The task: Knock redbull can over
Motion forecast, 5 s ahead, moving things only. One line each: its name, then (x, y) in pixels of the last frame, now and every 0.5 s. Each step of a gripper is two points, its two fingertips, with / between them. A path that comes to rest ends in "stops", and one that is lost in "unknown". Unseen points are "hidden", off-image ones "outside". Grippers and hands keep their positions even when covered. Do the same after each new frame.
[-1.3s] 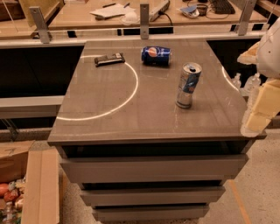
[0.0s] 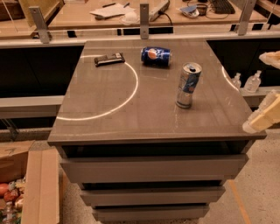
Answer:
robot gripper with cream fingers: (246, 128)/(261, 57) (243, 117)/(268, 59) (237, 105)/(262, 64) (235, 88)/(243, 74) (231, 81)/(233, 78) (226, 81)/(227, 77) (217, 81)/(218, 77) (208, 85)/(209, 81) (203, 94)/(204, 91) (197, 99)/(198, 95) (192, 94)/(193, 90)

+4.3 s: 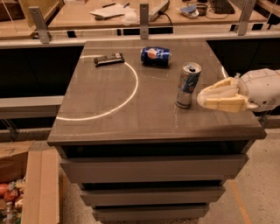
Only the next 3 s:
silver and blue Red Bull can: (188, 85) (188, 85) (188, 85) (187, 84) (184, 78) (182, 74) (180, 73)
robot gripper with cream fingers: (199, 100)/(199, 96) (194, 96)/(194, 92) (189, 91)/(189, 87) (187, 80)/(188, 77) (184, 71)/(184, 68) (184, 67)/(185, 64) (191, 68)/(192, 65)

